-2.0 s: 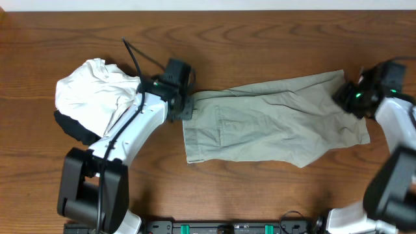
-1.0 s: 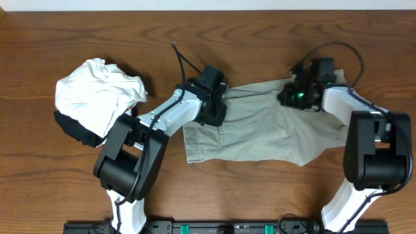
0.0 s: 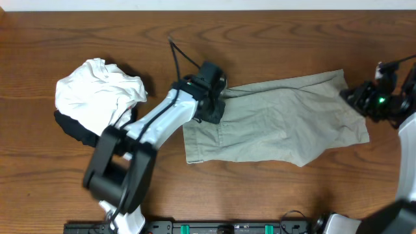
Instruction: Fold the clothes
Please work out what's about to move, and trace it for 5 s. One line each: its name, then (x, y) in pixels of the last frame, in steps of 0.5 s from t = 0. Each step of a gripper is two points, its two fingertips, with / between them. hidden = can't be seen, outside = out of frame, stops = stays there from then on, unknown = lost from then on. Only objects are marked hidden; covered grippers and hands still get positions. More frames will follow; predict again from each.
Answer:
grey-green shorts: (276, 121) (276, 121) (276, 122) (277, 122) (276, 123) (272, 123) (268, 122) stops
robot's left gripper: (211, 110)/(221, 113) (220, 108)/(228, 111) (216, 107)/(225, 111) (202, 101)/(211, 104) (237, 101)/(245, 107) (235, 112)/(242, 118) (210, 102)/(218, 106) (187, 100)/(204, 103) (164, 134)/(182, 129) (176, 137)/(194, 135) (196, 132)/(201, 131)
robot's right gripper: (338, 97)/(339, 98) (281, 127)/(283, 128) (288, 161)/(288, 161) (285, 169)/(285, 169) (288, 151)/(288, 151) (291, 159)/(291, 159) (286, 169)/(286, 169) (271, 145)/(286, 146) (269, 144)/(288, 146) (269, 143)/(287, 144) (267, 143)/(284, 144)

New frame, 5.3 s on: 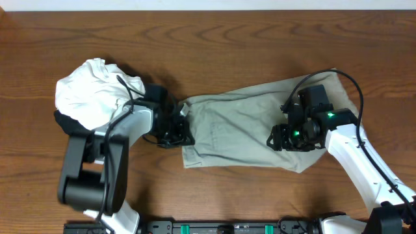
grey-green shorts: (270, 124) (246, 124) (246, 124) (232, 119) (207, 114) (209, 112) (223, 113) (231, 115) (231, 116) (229, 116) (238, 122)
robot's left gripper: (193, 143)/(194, 143) (171, 108)/(171, 108) (213, 103)/(214, 103) (185, 104)/(186, 104) (149, 86)/(150, 86) (191, 78)/(192, 78) (235, 92)/(236, 92) (251, 108)/(259, 110) (222, 102)/(236, 105) (194, 94)/(203, 95) (194, 113)/(203, 114)
robot's right gripper: (268, 143)/(283, 144) (279, 135)/(294, 138) (301, 128)/(317, 137) (305, 127)/(322, 138) (305, 127)/(322, 137) (305, 127)/(322, 137) (305, 128)/(322, 138) (305, 128)/(322, 138) (304, 126)/(316, 132) (258, 112)/(260, 112) (263, 152)/(264, 152)

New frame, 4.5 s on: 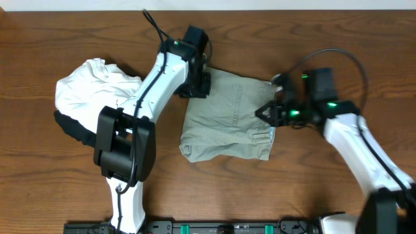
grey-green shorts: (229, 116) (239, 122) (245, 127) (246, 127) (246, 128) (244, 124) (202, 85) (131, 82) (117, 97) stops
robot's left gripper: (195, 95)/(204, 96) (193, 112)/(202, 113) (190, 112)/(208, 110) (197, 124)/(218, 120) (211, 127)/(230, 122) (227, 137)/(227, 137) (187, 76)/(187, 76) (88, 84)/(88, 83) (73, 116)/(84, 102) (75, 97)/(83, 93) (132, 116)/(150, 120)
robot's right gripper: (256, 114)/(257, 113) (265, 153)/(265, 153) (279, 141)/(287, 142) (267, 123)/(278, 124) (267, 132)/(267, 132) (266, 132)/(266, 132) (290, 114)/(291, 115) (292, 121)/(293, 121) (293, 123)/(294, 124) (293, 122)/(295, 123) (289, 115)/(301, 115)

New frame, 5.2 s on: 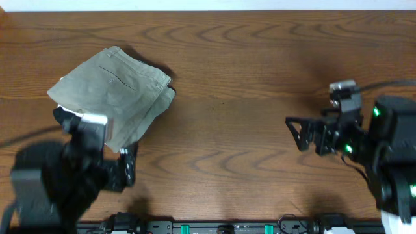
robot's left gripper: (103, 138)/(138, 144) (88, 159)/(134, 164) (88, 159)/(133, 164) (88, 159)/(133, 164) (88, 159)/(133, 163) (88, 159)/(133, 164) (76, 129)/(123, 130) (115, 139)/(150, 142) (123, 143)/(155, 145) stops
robot's right gripper: (288, 119)/(319, 112) (292, 149)/(325, 140) (290, 153)/(323, 140) (291, 153)/(325, 144) (284, 155)/(315, 147) stops

